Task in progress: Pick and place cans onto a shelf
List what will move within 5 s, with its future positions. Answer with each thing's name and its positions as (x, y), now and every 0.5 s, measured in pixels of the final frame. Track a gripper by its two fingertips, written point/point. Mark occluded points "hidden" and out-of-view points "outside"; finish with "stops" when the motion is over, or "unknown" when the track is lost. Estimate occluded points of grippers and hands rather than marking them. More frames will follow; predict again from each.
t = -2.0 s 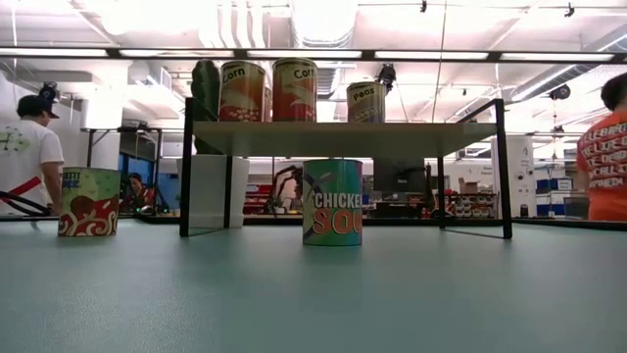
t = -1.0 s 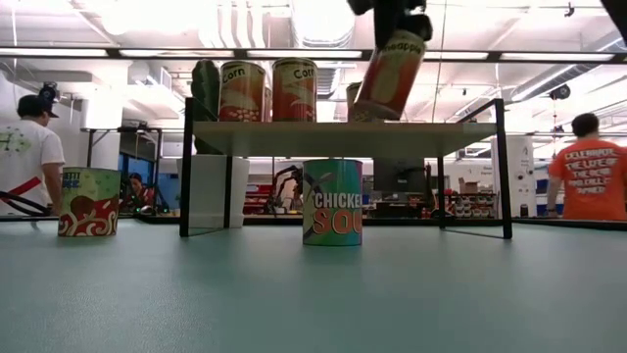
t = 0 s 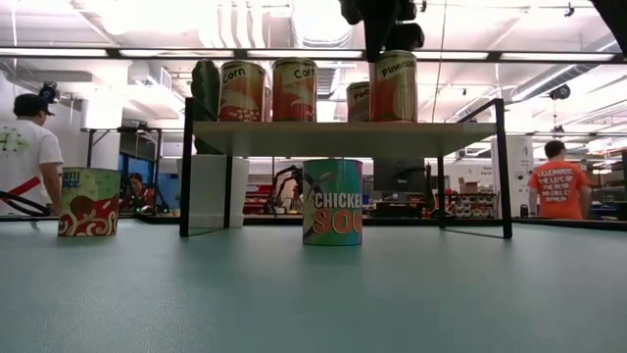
pineapple can: (394, 88) (394, 88) (394, 88) (394, 88) (389, 89) (378, 92) (366, 95) (357, 97) (352, 98) (338, 99) (335, 100)
robot's right gripper: (374, 66)/(388, 82) outside/(393, 19) outside/(407, 13) (438, 70)/(438, 71) (412, 104)/(412, 104) (370, 98)/(370, 98) (398, 98)/(398, 98) (373, 102)/(373, 102) (376, 100)/(376, 100) (361, 95)/(361, 95) (370, 82)/(370, 82)

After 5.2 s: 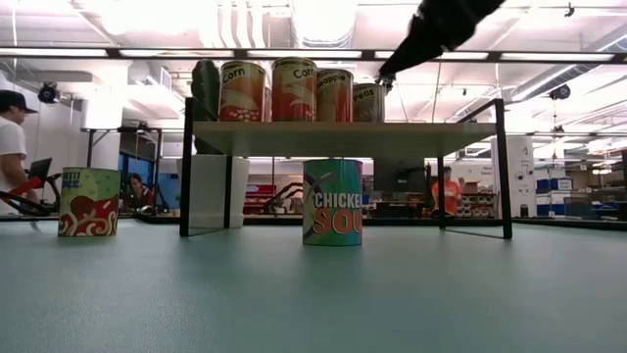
pineapple can: (334, 100) (334, 100) (334, 100) (334, 100) (334, 100) (334, 100) (334, 100) (333, 100) (329, 103) (321, 106) (314, 108)
robot's left gripper: outside outside outside (332, 22)/(332, 22) (335, 59)/(335, 59) (332, 68)/(332, 68) (333, 83)/(333, 83) (330, 85)/(330, 85) (325, 88)/(325, 88) (315, 92)/(315, 92) (310, 95)/(310, 95)
robot's right gripper: (381, 74)/(381, 74) (396, 29)/(396, 29) outside outside outside stops

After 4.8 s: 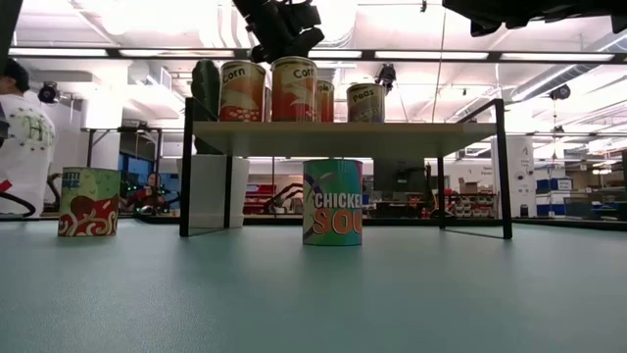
pineapple can: (316, 108) (309, 109) (304, 110) (304, 110) hidden hidden hidden hidden hidden hidden hidden
robot's left gripper: (311, 95)/(311, 95) (302, 95)/(302, 95) (299, 96)/(299, 96) (297, 96)/(297, 96) (293, 95)/(293, 95) (292, 95)/(292, 95) (293, 62)/(293, 62) (316, 40)/(316, 40) (310, 66)/(310, 66) (308, 41)/(308, 41) outside

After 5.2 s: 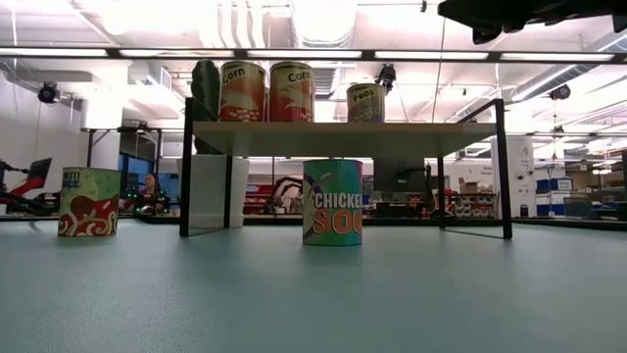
robot's right gripper: (437, 7)/(437, 7) (402, 37)/(402, 37) (357, 14)/(357, 14) (329, 39)/(329, 39) (318, 61)/(318, 61) (317, 56)/(317, 56) (314, 50)/(314, 50) (312, 46)/(312, 46) (311, 35)/(311, 35) outside outside

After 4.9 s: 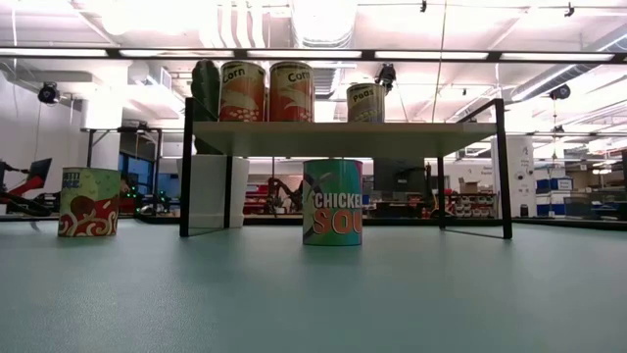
peas can: (366, 106) (366, 106) (366, 106) (366, 106) (366, 106) (366, 106) (366, 106) (366, 106) (366, 106) (358, 106) (337, 108)
robot's right gripper: outside outside (369, 31)/(369, 31) (361, 3)/(361, 3) (380, 64)/(380, 64) (369, 72)/(369, 72) (358, 79)/(358, 79) (369, 65)/(369, 65) (403, 94)/(403, 94) (379, 115)/(379, 115) (358, 120)/(358, 120)

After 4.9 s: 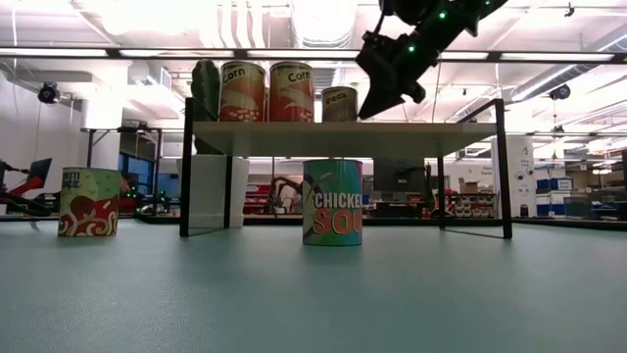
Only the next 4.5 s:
peas can: (340, 108) (326, 110) (321, 111) (318, 112) (318, 112) (315, 112) (313, 111) stops
robot's right gripper: (362, 117)/(362, 117) (346, 121)/(346, 121) (335, 115)/(335, 115) (353, 116)/(353, 116) (334, 124)/(334, 124) (329, 124)/(329, 124) (323, 118)/(323, 118) (319, 111)/(319, 111) (321, 106)/(321, 106) (297, 61)/(297, 61)

